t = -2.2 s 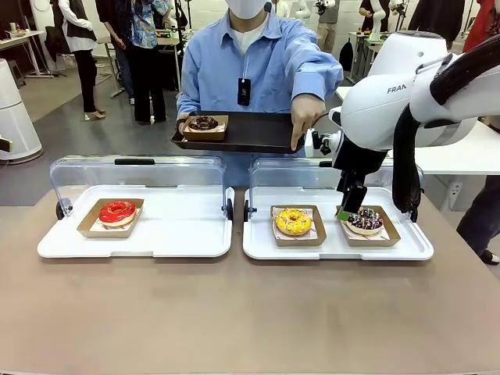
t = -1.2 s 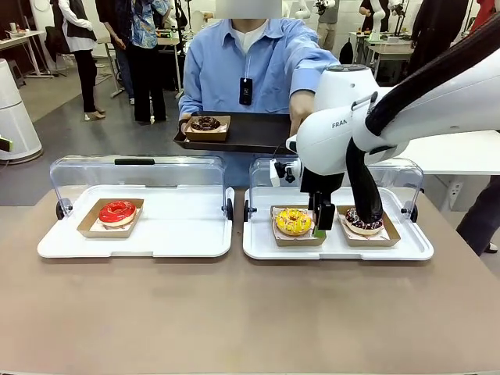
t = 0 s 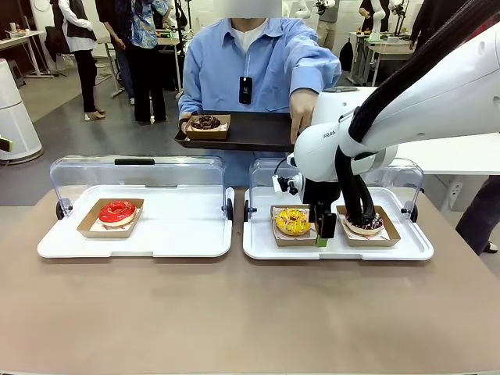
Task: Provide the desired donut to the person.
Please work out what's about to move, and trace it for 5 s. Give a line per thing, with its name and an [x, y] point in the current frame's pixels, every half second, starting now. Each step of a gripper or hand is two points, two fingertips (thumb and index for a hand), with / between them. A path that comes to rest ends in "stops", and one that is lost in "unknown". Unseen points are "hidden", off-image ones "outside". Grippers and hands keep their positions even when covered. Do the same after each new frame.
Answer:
yellow donut in cardboard box: [298, 225] [298, 225] [298, 225] [298, 225] [298, 225] [298, 225] [298, 225] [298, 224] [295, 215] [291, 191] [287, 163]
hand on the right: [294, 119]/[293, 144] [293, 120]/[293, 145] [293, 120]/[292, 145] [292, 120]/[291, 145] [292, 120]/[291, 145] [292, 120]/[291, 145] [301, 114]/[300, 137] [307, 116]/[311, 134] [308, 115]/[311, 132] [306, 113]/[309, 130] [304, 112]/[305, 129]
robot's right gripper: [313, 223]/[320, 246] [313, 226]/[319, 249] [314, 226]/[319, 248] [316, 227]/[320, 249] [316, 230]/[320, 251] [317, 242]/[317, 246] [317, 242]/[317, 246] [315, 240]/[316, 241] [320, 226]/[320, 226] [315, 192]/[315, 193] [314, 170]/[314, 170]

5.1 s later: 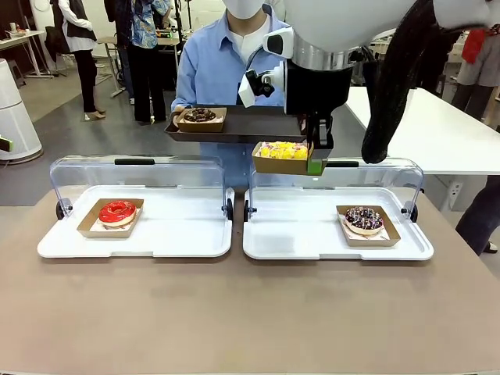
yellow donut in cardboard box: [287, 158] [286, 155] [286, 155] [286, 155] [282, 142] [272, 111] [262, 110] [262, 110] [261, 110] [265, 115] [269, 120]
black serving tray: [241, 124] [236, 131] [234, 140] stops
chocolate donut in cardboard box: [202, 120] [195, 127] [191, 136] stops
hand on the left: [180, 109]/[177, 125] [172, 114]/[169, 132] [166, 122]/[164, 141] stops
hand on the right: [303, 112]/[305, 129] [305, 115]/[307, 134] [306, 121]/[309, 141] stops
robot's right gripper: [314, 170]/[314, 171] [314, 167]/[314, 168] [314, 167]/[314, 168] [314, 167]/[314, 168] [313, 166]/[313, 167] [298, 120]/[298, 121] [283, 118]/[283, 119] [283, 118]/[283, 119] [281, 118]/[281, 118] [286, 121]/[286, 122] [288, 125]/[289, 125]

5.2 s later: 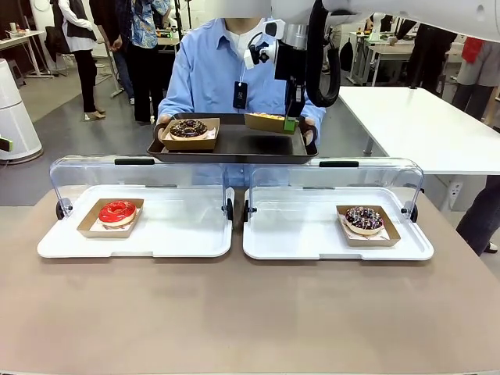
yellow donut in cardboard box: [270, 123] [271, 131] [272, 137] [270, 139] [268, 140] [268, 140] [268, 138] [275, 132] [301, 124] [333, 115] [363, 105]
black serving tray: [232, 138] [232, 138] [233, 138] [231, 140] [229, 141] [229, 140] [231, 138] [240, 132] [270, 128] [309, 122] [347, 114]
chocolate donut in cardboard box: [191, 134] [191, 134] [191, 134] [189, 135] [187, 136] [186, 136] [188, 133] [199, 127] [235, 126] [283, 123] [333, 116]
hand on the left: [165, 119]/[162, 139] [165, 119]/[162, 139] [165, 119]/[163, 139] [163, 120]/[161, 140] [160, 122]/[158, 142] [159, 121]/[157, 142] [161, 118]/[160, 138] [172, 114]/[172, 133] [205, 116]/[211, 135] [255, 116]/[262, 133] [308, 111]/[314, 125]
hand on the right: [309, 121]/[309, 142] [309, 122]/[309, 143] [309, 122]/[309, 143] [306, 123]/[306, 144] [304, 124]/[304, 145] [304, 123]/[303, 144] [303, 121]/[304, 142] [306, 116]/[308, 136] [316, 110]/[322, 125] [329, 102]/[337, 114] [341, 94]/[351, 105]
robot's right gripper: [288, 130]/[288, 130] [289, 136]/[290, 139] [288, 129]/[291, 142] [289, 128]/[292, 142] [289, 126]/[294, 140] [302, 100]/[309, 117] [383, 108]/[391, 125] [443, 110]/[452, 126] [449, 141]/[459, 152] stops

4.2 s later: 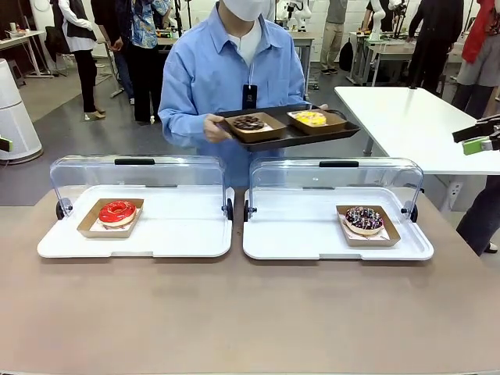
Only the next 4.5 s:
yellow donut in cardboard box: [316, 121] [345, 111] [370, 101] [384, 100] [400, 105] [415, 121] stops
black serving tray: [286, 127] [324, 119] [359, 110] [382, 110] [404, 115] [420, 132] [422, 136] stops
chocolate donut in cardboard box: [254, 127] [303, 120] [353, 115] [387, 114] [415, 119] [432, 138] [434, 142] stops
hand on the left: [223, 119]/[231, 138] [276, 114]/[283, 130] [331, 109]/[336, 123] [375, 114]/[380, 125] [413, 125]/[418, 132] [437, 146]/[443, 154] [435, 149]/[444, 159] stops
hand on the right: [322, 107]/[329, 120] [334, 99]/[343, 110] [342, 91]/[350, 102] [352, 91]/[361, 100] [367, 96]/[376, 104] [389, 112]/[390, 120] stops

